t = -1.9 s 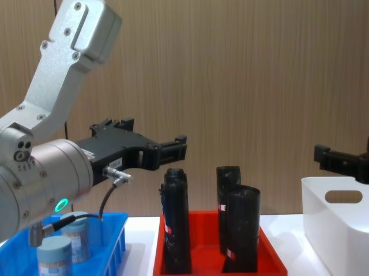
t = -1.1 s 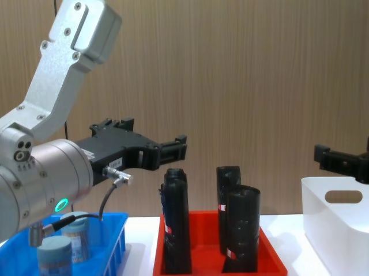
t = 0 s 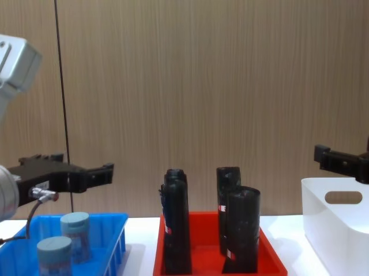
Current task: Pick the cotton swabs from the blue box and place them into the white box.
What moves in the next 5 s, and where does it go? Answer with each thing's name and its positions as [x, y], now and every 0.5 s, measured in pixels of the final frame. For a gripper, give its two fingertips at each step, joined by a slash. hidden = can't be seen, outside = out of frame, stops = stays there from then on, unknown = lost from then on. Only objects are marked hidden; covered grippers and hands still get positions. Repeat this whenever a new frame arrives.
cotton swab jar with light blue lid: [55, 264] [55, 264] [55, 264] [55, 264] [55, 264] [56, 264] [67, 232] [87, 207] [110, 183] [136, 172] [165, 168]
left gripper: [110, 173]/[59, 160] [88, 196]/[35, 191] [79, 223]/[25, 221] [79, 237]/[27, 237] [80, 244]/[33, 243] [77, 244]/[43, 242] [86, 214]/[52, 212] [105, 189]/[72, 186] [125, 165]/[95, 160] [149, 153]/[120, 147] [176, 149]/[146, 141]

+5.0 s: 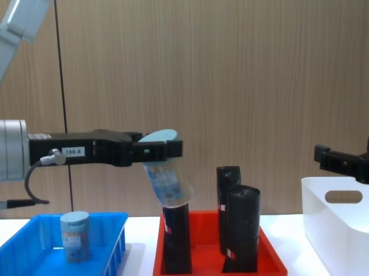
cotton swab jar with light blue lid: [165, 168] [178, 166] [190, 163] [190, 163] [190, 163] [191, 163] [191, 163] [191, 163] [189, 163] [187, 163] [191, 162]
left gripper: [176, 149]/[146, 141] [185, 145]/[157, 139] [195, 142]/[167, 136] [195, 142]/[168, 136] stops
right gripper: [319, 154]/[368, 145] [316, 154]/[366, 145] [313, 155]/[364, 144] [281, 162]/[326, 148] [249, 169]/[288, 152] [217, 177]/[251, 156] [199, 180]/[233, 158] [191, 186]/[224, 162] [186, 185]/[217, 164] [180, 184]/[209, 166] [181, 182]/[209, 166]

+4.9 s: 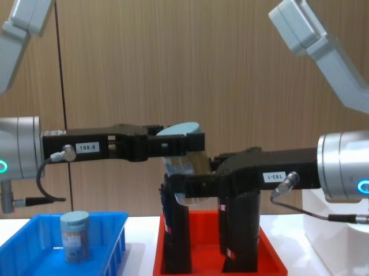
cotton swab jar with light blue lid: [186, 163] [214, 156] [242, 149] [259, 145] hidden hidden hidden hidden hidden hidden hidden
left gripper: [198, 142]/[170, 135] [198, 143]/[171, 134] [199, 143]/[173, 133] [199, 144]/[174, 133] [199, 144]/[174, 133] [199, 144]/[174, 133] [199, 144]/[174, 133] [200, 146]/[174, 135] [204, 154]/[172, 140] [205, 160]/[167, 143] [202, 160]/[159, 142]
right gripper: [175, 183]/[203, 167] [203, 175]/[232, 161] [232, 166]/[261, 155] [264, 162]/[291, 153] [301, 166]/[321, 157] [339, 169]/[351, 160] [361, 173]/[368, 164] [357, 175]/[368, 167] [345, 176]/[368, 167] [331, 172]/[368, 162] [322, 162]/[368, 151]

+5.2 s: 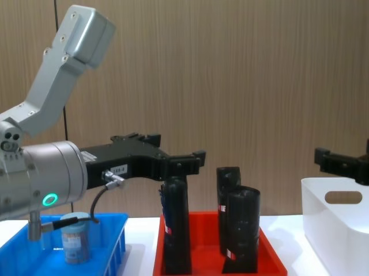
black garbage bag roll: [242, 233] [242, 233] [242, 233] [242, 233] [242, 233] [242, 233] [242, 233] [242, 233] [242, 233] [242, 231] [244, 214]
left gripper: [201, 159]/[155, 141] [193, 154]/[143, 135] [189, 151]/[138, 132] [185, 149]/[132, 128] [182, 147]/[129, 126] stops
right gripper: [319, 156]/[368, 147] [319, 154]/[368, 145] [316, 156]/[367, 147] [314, 158]/[365, 149] [303, 167]/[352, 157] [274, 189]/[319, 177] [244, 208]/[289, 194] [229, 213]/[269, 199] [225, 213]/[259, 200] [226, 207]/[252, 198] [230, 184]/[256, 176]

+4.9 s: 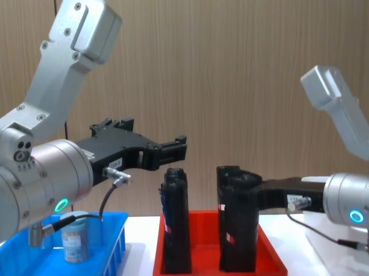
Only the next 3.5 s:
black garbage bag roll: [241, 223] [254, 180] [297, 132] [342, 110] [361, 130] [363, 181] [363, 212] [360, 213]
right gripper: [226, 194]/[253, 185] [245, 147]/[270, 141] [289, 102]/[316, 97] [334, 81]/[360, 77] [349, 102]/[368, 99] [345, 120]/[368, 114] [342, 130]/[368, 123] [342, 131]/[368, 124]

